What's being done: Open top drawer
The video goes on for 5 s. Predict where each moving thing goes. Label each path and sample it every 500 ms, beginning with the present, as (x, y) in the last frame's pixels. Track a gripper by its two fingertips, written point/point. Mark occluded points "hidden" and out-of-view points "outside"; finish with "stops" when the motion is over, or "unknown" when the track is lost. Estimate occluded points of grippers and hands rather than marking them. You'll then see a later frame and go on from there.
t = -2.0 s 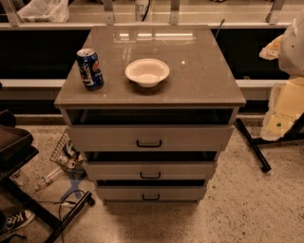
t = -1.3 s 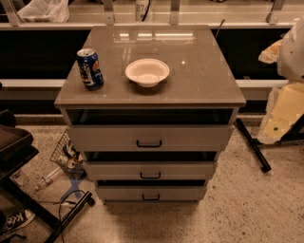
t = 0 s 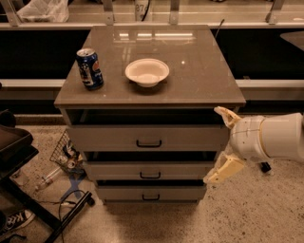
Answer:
white gripper with yellow fingers: (215, 109)/(205, 181) (211, 109)/(201, 180) (199, 109)/(191, 175) (190, 111)/(184, 171) (187, 112)/(182, 169) (180, 115)/(176, 166) (174, 121)/(171, 162) (173, 124)/(171, 152) (172, 127)/(171, 141) stops

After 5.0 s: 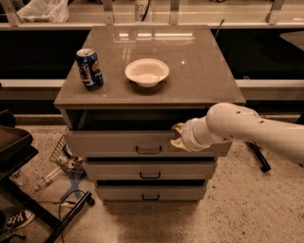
white gripper with yellow fingers: (172, 127)/(171, 141) (172, 127)/(171, 141) (172, 127)/(171, 141) (172, 127)/(171, 141) (172, 127)/(171, 141) (172, 127)/(171, 141) (172, 127)/(171, 142) (175, 119)/(173, 164) (176, 116)/(174, 171) (175, 125)/(173, 162) (176, 135)/(175, 160)

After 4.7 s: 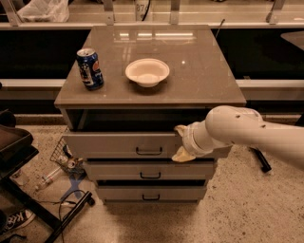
gray drawer with black handle: (149, 135) (149, 140) (149, 145) (149, 145) (149, 144) (149, 148) (149, 151) stops
white gripper with yellow fingers: (175, 128)/(173, 159) (177, 139)/(176, 161) (179, 149)/(179, 163) (179, 149)/(178, 163) (179, 149)/(178, 162) (180, 157)/(181, 170) (181, 162)/(183, 175) (182, 164)/(184, 177) (182, 158)/(188, 184) (182, 148)/(193, 194) (182, 138)/(199, 204)

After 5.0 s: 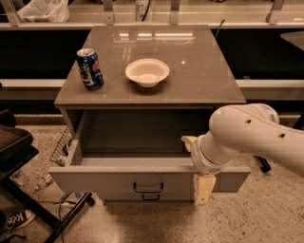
gray drawer with black handle: (149, 153) (149, 153) (149, 153) (149, 153) (149, 153) (149, 153) (149, 153) (149, 153) (149, 153) (149, 156) (149, 161)
white gripper with yellow fingers: (182, 138)/(199, 204) (187, 131)/(198, 175) (191, 124)/(197, 146) (195, 123)/(198, 129) (199, 131)/(200, 138) (197, 130)/(199, 136) (193, 135)/(194, 140) (188, 142)/(190, 147) (187, 153)/(188, 158) (185, 164)/(188, 169) (187, 175)/(190, 180)

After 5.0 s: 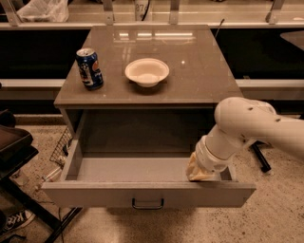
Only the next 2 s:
gray drawer with black handle: (149, 161) (149, 168) (149, 173) (149, 177) (149, 181)
white gripper with yellow fingers: (187, 175)/(190, 180) (186, 181)/(189, 187) (185, 176)/(194, 196) (184, 165)/(201, 208) (182, 154)/(208, 219)

